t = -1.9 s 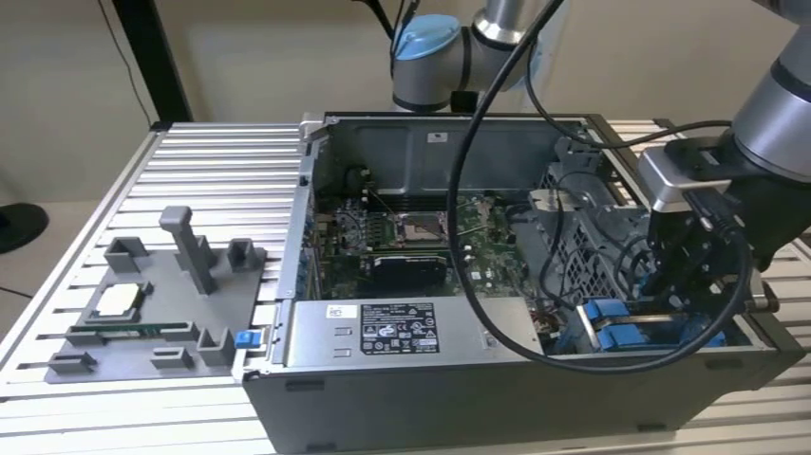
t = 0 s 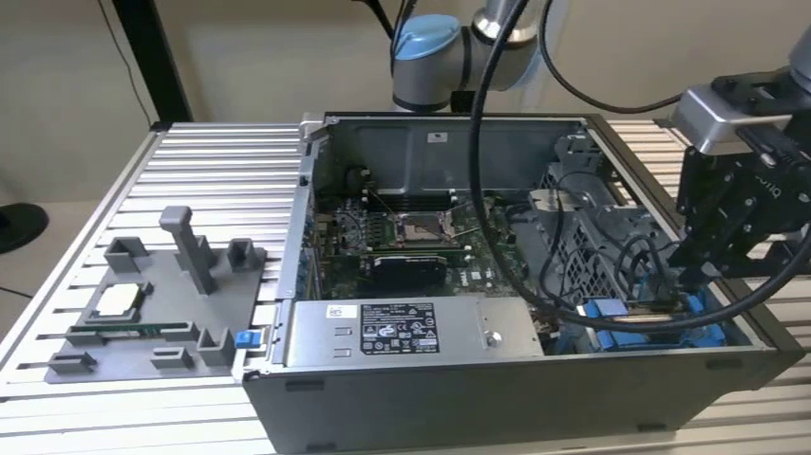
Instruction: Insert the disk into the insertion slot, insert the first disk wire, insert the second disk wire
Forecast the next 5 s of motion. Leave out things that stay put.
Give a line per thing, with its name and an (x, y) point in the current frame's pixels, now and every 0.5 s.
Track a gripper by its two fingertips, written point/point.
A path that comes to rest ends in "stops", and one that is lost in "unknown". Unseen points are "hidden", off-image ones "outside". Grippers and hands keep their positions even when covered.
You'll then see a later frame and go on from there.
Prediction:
gripper: (669, 225)/(722, 302) (685, 224)/(740, 301) (695, 224)/(752, 301) (700, 225)/(758, 301) (700, 227)/(757, 303) (698, 227)/(753, 303) (697, 227)/(751, 304) (697, 228)/(751, 305) (713, 274)/(713, 274) stops

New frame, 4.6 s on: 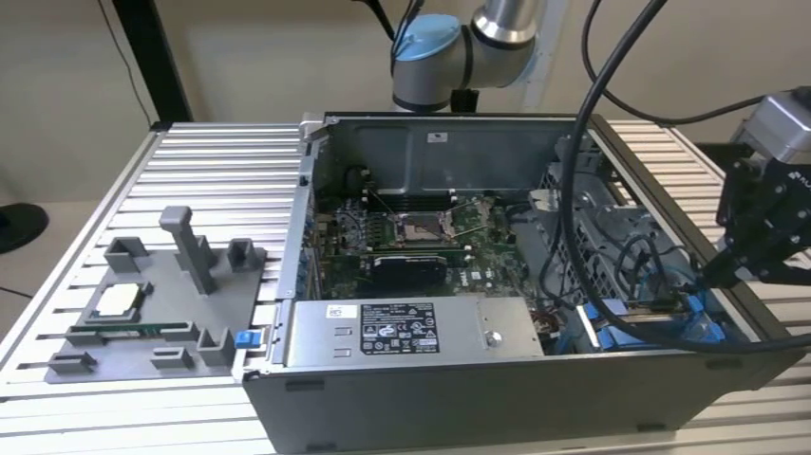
gripper: (715, 277)/(715, 277) (716, 277)/(716, 277) (714, 275)/(714, 275) (701, 230)/(753, 310) (703, 229)/(752, 310) (706, 234)/(753, 315) (705, 232)/(747, 313) (706, 231)/(744, 312) (709, 253)/(728, 294) (712, 276)/(712, 276) (713, 275)/(713, 275)

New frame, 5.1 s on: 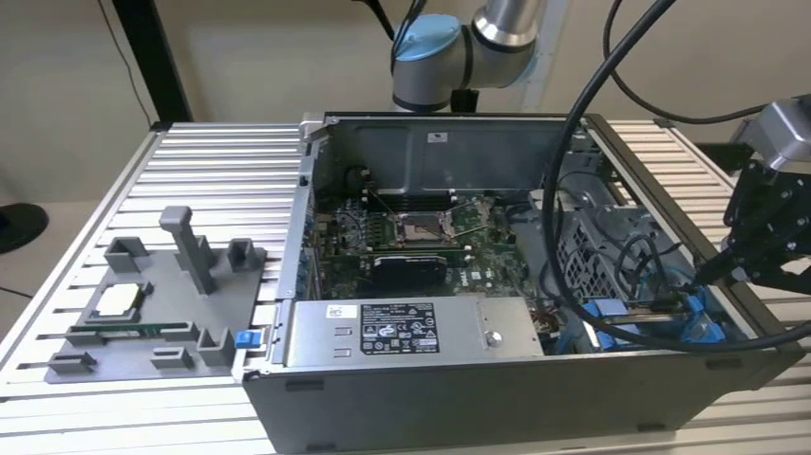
black disk wire: (644, 259) (644, 255) (638, 251) (632, 249) (625, 249) stops
gripper: (714, 274)/(714, 274) (718, 262)/(718, 262) (699, 260)/(699, 260) (677, 261)/(677, 261) (657, 262)/(657, 262) (654, 264)/(654, 264) (655, 265)/(655, 265) (661, 265)/(661, 265) (661, 265)/(661, 265) (665, 268)/(665, 268) (662, 272)/(662, 272)

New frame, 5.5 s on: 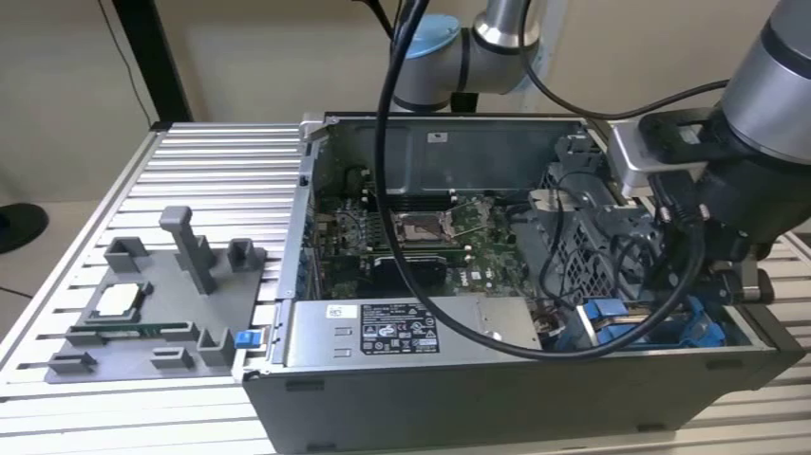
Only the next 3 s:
gripper: (662, 278)/(662, 278) (665, 286)/(665, 286) (665, 289)/(665, 289) (659, 290)/(659, 290) (655, 290)/(655, 290) (653, 294)/(653, 294) (651, 297)/(651, 297)

